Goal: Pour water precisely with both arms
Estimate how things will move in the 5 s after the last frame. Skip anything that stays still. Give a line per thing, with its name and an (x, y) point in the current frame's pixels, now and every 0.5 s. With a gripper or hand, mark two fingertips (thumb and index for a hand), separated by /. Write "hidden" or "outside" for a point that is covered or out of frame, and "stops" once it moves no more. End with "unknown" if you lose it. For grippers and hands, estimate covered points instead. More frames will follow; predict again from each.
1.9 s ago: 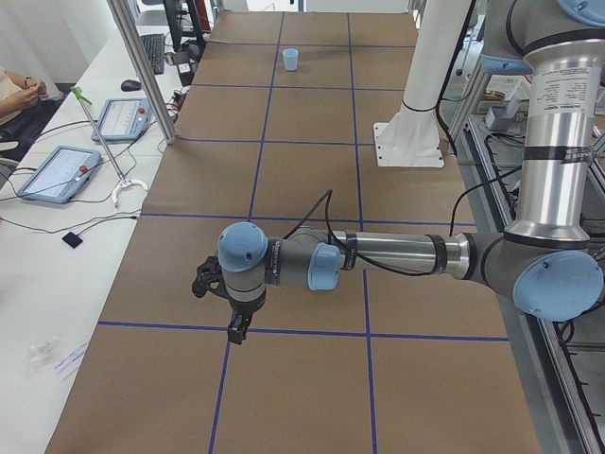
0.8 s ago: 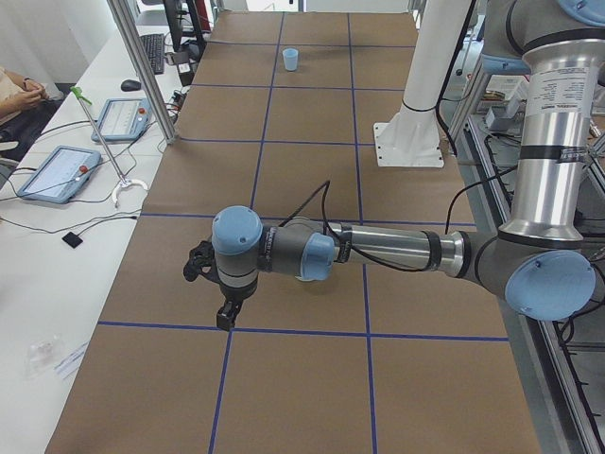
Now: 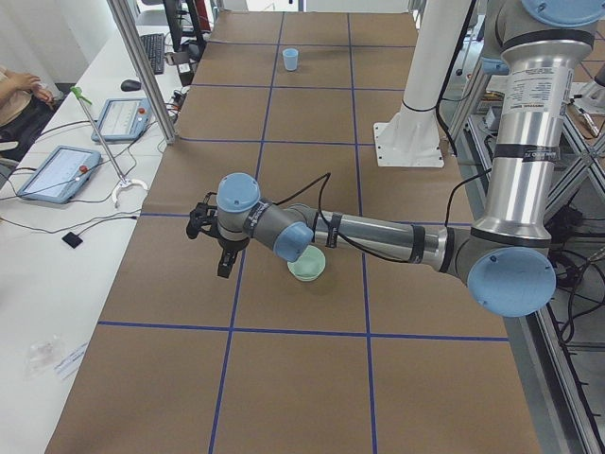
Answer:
pale green bowl: (306, 264) (306, 264) (306, 263) (304, 255) (302, 246) (301, 237) (290, 185) (281, 136) (285, 135) stops
hand on the left: (34, 77)/(41, 79) (38, 79)/(45, 83) (42, 81)/(48, 86) (40, 84)/(46, 89) (38, 87)/(44, 91) stops
robot's left gripper: (225, 274)/(236, 245) (259, 276)/(266, 249) (291, 289)/(297, 264) (301, 287)/(306, 271) (304, 270)/(304, 270) (292, 236)/(292, 235) (279, 181)/(279, 180) (282, 148)/(282, 148) (288, 138)/(288, 138) (289, 143)/(289, 141) (287, 143)/(287, 132)

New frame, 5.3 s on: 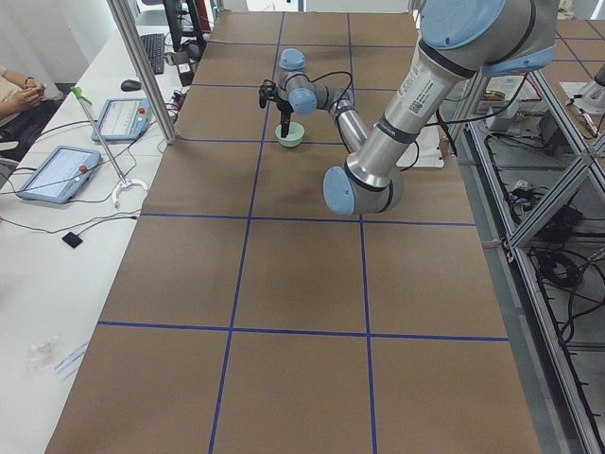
robot's left gripper: (283, 139)/(284, 122) (278, 142)/(282, 125) (261, 177)/(271, 158) (245, 219)/(261, 199) (239, 248)/(258, 225) stops
robot's right gripper: (290, 6)/outside (288, 10)/(290, 3) (287, 25)/(292, 17) (286, 35)/(293, 26) (287, 51)/(296, 40) (289, 62)/(299, 52) (288, 66)/(299, 56) (288, 67)/(300, 58) (288, 67)/(300, 59) (286, 64)/(298, 56) (283, 59)/(293, 53)

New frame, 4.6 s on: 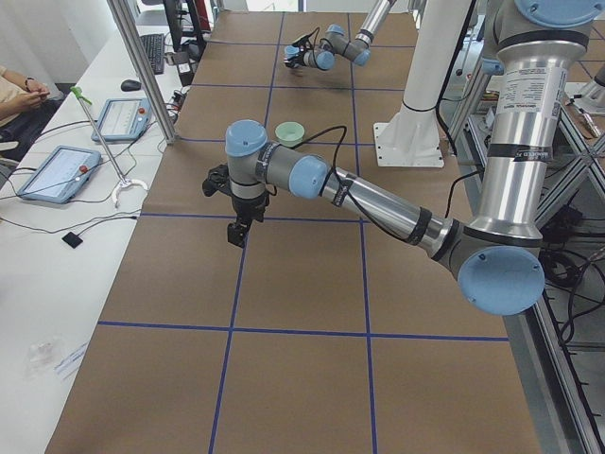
light blue cup: (291, 57) (287, 55) (283, 54) (279, 52) (277, 63) (280, 69) (283, 74) (288, 81) (290, 88) (290, 91) (290, 95)
robot's right gripper: (286, 63)/(297, 55) (283, 59)/(292, 52) (278, 55)/(288, 49) (273, 57)/(282, 51) (271, 68)/(277, 61) (274, 76)/(275, 69) (282, 83)/(278, 76) (289, 91)/(281, 84) (293, 98)/(282, 92) (293, 104)/(282, 97) (294, 107)/(283, 100)

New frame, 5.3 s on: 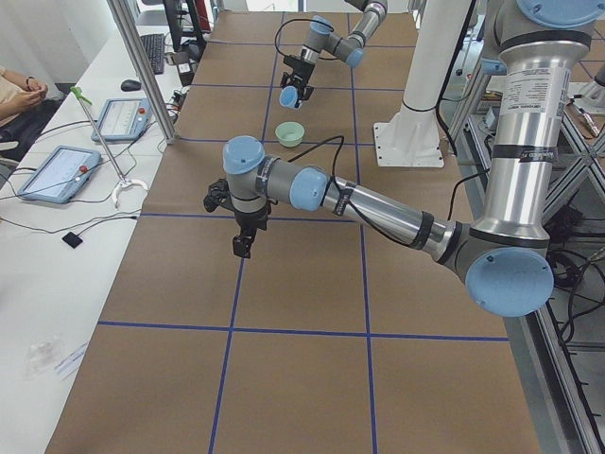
light blue cup: (289, 97) (290, 99) (291, 100) (292, 100) (293, 100) (294, 100) (294, 99) (290, 96) (283, 91) (277, 87) (270, 80)
robot's right gripper: (295, 110)/(283, 103) (295, 113)/(283, 105) (297, 113)/(285, 105) (300, 112)/(287, 104) (302, 112)/(289, 104) (302, 112)/(290, 104) (302, 110)/(289, 103) (299, 111)/(286, 103) (292, 108)/(281, 100) (280, 102)/(274, 94) (267, 91)/(266, 84)

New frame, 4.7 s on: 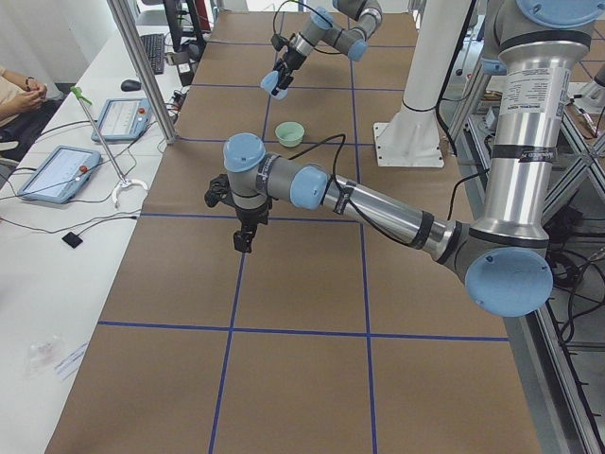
light blue cup: (274, 85) (267, 76) (271, 69) (275, 63) (280, 57) (282, 59) (284, 62) stops
robot's right gripper: (274, 98)/(270, 89) (263, 86)/(264, 78) (260, 70)/(265, 63) (268, 59)/(274, 53) (274, 61)/(280, 54) (277, 65)/(283, 57) (277, 67)/(286, 57) (281, 72)/(289, 62) (288, 70)/(295, 59) (292, 71)/(299, 61) (297, 73)/(302, 63)

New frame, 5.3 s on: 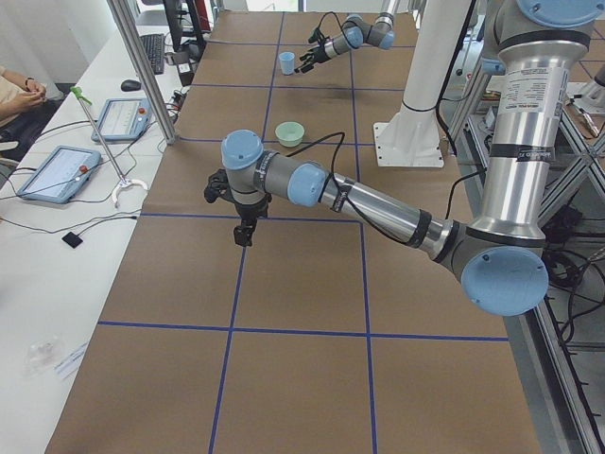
pale green bowl: (289, 134) (289, 134) (289, 134) (289, 134) (289, 134) (289, 134) (289, 134) (288, 133) (280, 130) (274, 143) (274, 181)
robot's left gripper: (248, 244)/(263, 218) (240, 216)/(251, 190) (246, 178)/(253, 155) (257, 155)/(261, 136) (270, 145)/(272, 129) (279, 150)/(281, 135) (284, 148)/(284, 134) (288, 145)/(288, 141) (282, 138)/(282, 137) (269, 149)/(269, 148) (267, 187)/(267, 187)
robot's right gripper: (295, 73)/(300, 62) (279, 63)/(283, 51) (268, 39)/(269, 26) (266, 14)/(263, 4) (277, 5)/outside (285, 1)/outside stops

